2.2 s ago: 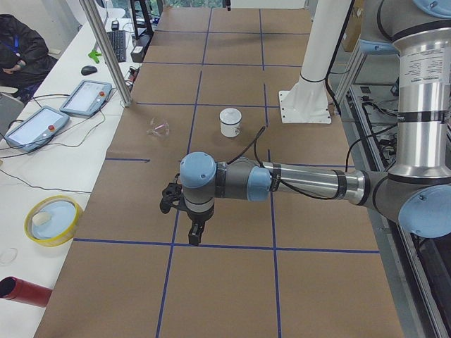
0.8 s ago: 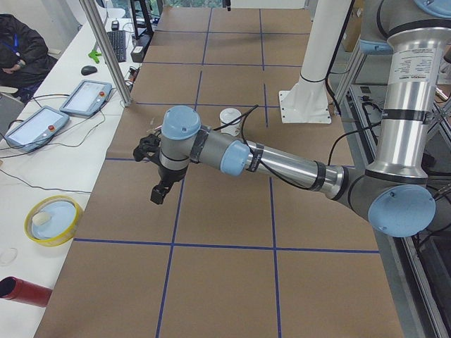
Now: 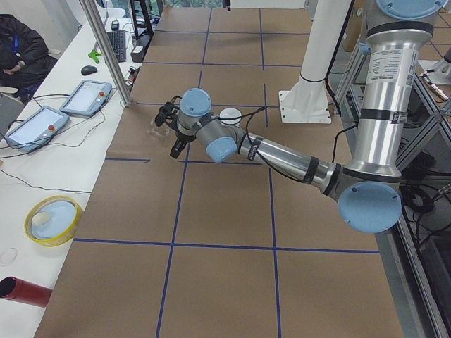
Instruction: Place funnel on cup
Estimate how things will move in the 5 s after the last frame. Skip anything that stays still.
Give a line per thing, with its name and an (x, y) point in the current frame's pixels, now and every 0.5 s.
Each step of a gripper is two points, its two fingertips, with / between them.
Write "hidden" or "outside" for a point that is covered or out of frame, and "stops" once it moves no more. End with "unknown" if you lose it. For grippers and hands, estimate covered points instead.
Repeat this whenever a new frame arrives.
white round lid: (230, 115) (230, 115) (230, 115) (230, 115) (230, 115) (230, 115) (230, 115) (232, 121) (234, 128) (236, 134) (237, 142)
robot's left gripper: (177, 154)/(189, 136) (205, 129)/(210, 112) (219, 114)/(220, 100) (226, 117)/(226, 104) (229, 119)/(228, 109) (230, 116)/(229, 107) (230, 115)/(229, 109) (229, 107)/(230, 103) (232, 112)/(234, 107) (234, 133)/(235, 128) (236, 146)/(237, 141)

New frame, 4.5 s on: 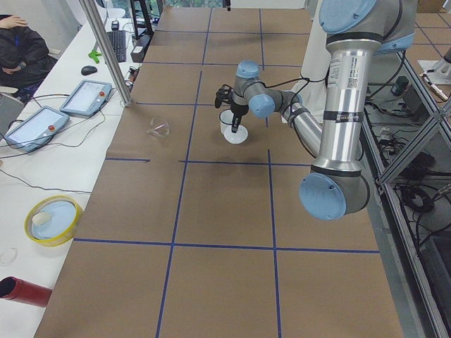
white round lid: (236, 134) (237, 142) (237, 149) stops
clear funnel: (159, 129) (159, 129) (159, 129) (159, 129) (159, 129) (159, 129) (159, 129) (159, 129) (159, 129) (159, 129) (154, 120)
robot's left gripper: (234, 133)/(235, 127) (235, 146)/(236, 140) (236, 149)/(237, 144) (236, 150)/(237, 143) (231, 140)/(232, 125) (207, 113)/(200, 97) (181, 110)/(169, 95) (170, 123)/(158, 110) (161, 126)/(152, 117) (157, 125)/(151, 118) (150, 117)/(149, 117)

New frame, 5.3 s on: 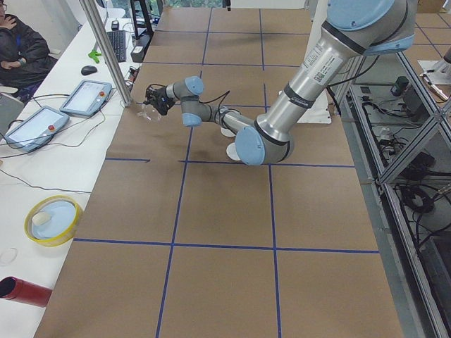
clear funnel: (150, 112) (170, 91) (191, 73) (209, 84) (224, 95) (226, 100) (229, 106) (230, 111) (230, 113) stops
robot's left gripper: (146, 103)/(145, 102) (162, 76)/(161, 76) (185, 63)/(185, 63) (209, 73)/(208, 73) (223, 90)/(223, 90) (228, 98)/(228, 98) (231, 104)/(231, 104) (230, 105)/(230, 104) (230, 108)/(230, 107) (231, 110)/(230, 107) (226, 107)/(226, 97)

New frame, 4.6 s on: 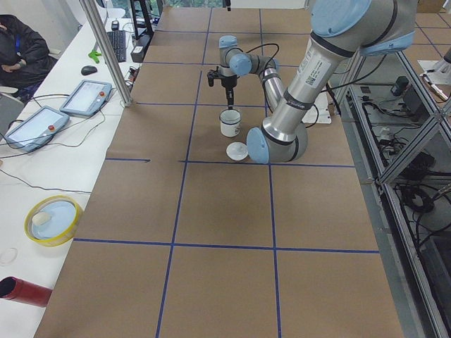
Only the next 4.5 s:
robot's left gripper: (231, 110)/(230, 106) (221, 109)/(222, 97) (200, 146)/(207, 132) (194, 216)/(204, 195) (207, 257)/(215, 232) (208, 261)/(216, 236) (207, 260)/(216, 235) (211, 262)/(219, 236) (210, 261)/(218, 235) (208, 258)/(216, 233)

